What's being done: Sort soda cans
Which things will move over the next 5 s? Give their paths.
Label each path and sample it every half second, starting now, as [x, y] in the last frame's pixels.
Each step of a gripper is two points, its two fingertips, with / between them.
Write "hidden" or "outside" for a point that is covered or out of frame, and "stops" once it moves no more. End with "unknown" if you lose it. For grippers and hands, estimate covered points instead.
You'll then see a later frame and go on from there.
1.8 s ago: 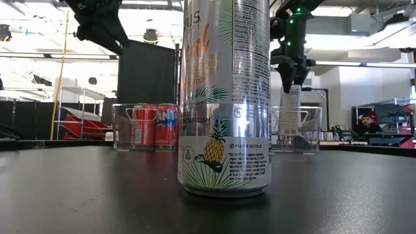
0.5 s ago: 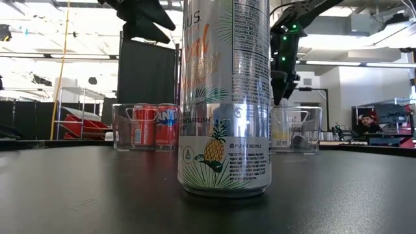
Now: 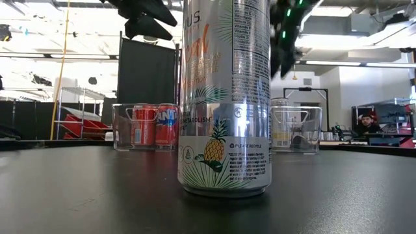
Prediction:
slim silver can: hidden hidden hidden hidden hidden [257, 51] [266, 74] [260, 116] [260, 120] hidden hidden
robot's left gripper: [171, 37]/[175, 25] [179, 34]/[180, 18] [198, 68]/[196, 54] [204, 69]/[202, 54] [205, 70]/[205, 56] [195, 54]/[201, 36] [182, 34]/[191, 17] [162, 52]/[173, 36] [161, 52]/[173, 36] [157, 55]/[169, 38] [152, 46]/[157, 23]
robot's right gripper: [270, 79]/[281, 78] outside/[261, 20] [241, 8]/[240, 37] [230, 59]/[229, 78] [225, 77]/[227, 88] [242, 33]/[246, 46] [263, 55]/[270, 61] [255, 99]/[263, 101] [253, 100]/[261, 103] [250, 97]/[262, 102] [255, 40]/[265, 56]

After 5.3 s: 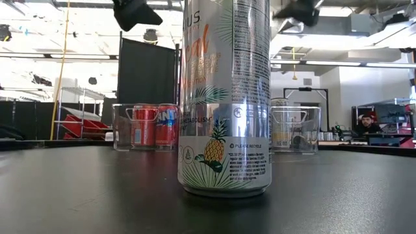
silver Celsius can with pineapple print: [225, 91] [225, 91] [225, 91] [226, 91] [224, 81] [255, 55] [285, 64] [290, 104] [284, 120] stops
robot's left gripper: [160, 21]/outside [187, 34]/outside [195, 52]/outside [199, 49]/outside [201, 32]/outside [179, 6]/outside outside [176, 17]/outside [175, 28]/[184, 13] [171, 31]/[180, 16] [141, 20]/[150, 8]
robot's right gripper: outside/[275, 18] outside/[294, 30] outside/[253, 34] outside/[221, 36] outside/[218, 30] [250, 3]/[255, 25] [280, 45]/[288, 51] [280, 85]/[289, 89] [273, 103]/[282, 106] [272, 100]/[285, 106] [271, 51]/[282, 64]

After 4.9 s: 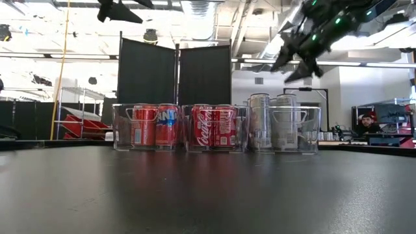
robot's left gripper: [145, 22]/[155, 8] [145, 18]/[149, 13] outside [144, 13]/[144, 13] [133, 25]/[133, 25] [131, 40]/[131, 40] [119, 46]/[119, 46] [100, 49]/[100, 49] [106, 60]/[106, 60] [96, 53]/[96, 53] [103, 62]/[103, 62]
robot's right gripper: [271, 70]/[284, 81] [281, 8]/[284, 19] outside outside outside [308, 14]/[308, 14] [305, 31]/[305, 31] [327, 20]/[327, 20] [333, 21]/[333, 21] [330, 40]/[330, 40] [331, 50]/[331, 50]

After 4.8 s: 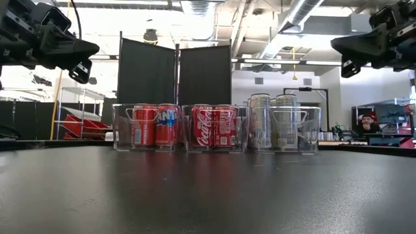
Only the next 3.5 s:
robot's right gripper: [334, 42]/[334, 42] [335, 48]/[335, 48] [333, 52]/[331, 53] [332, 55]/[331, 56] stops

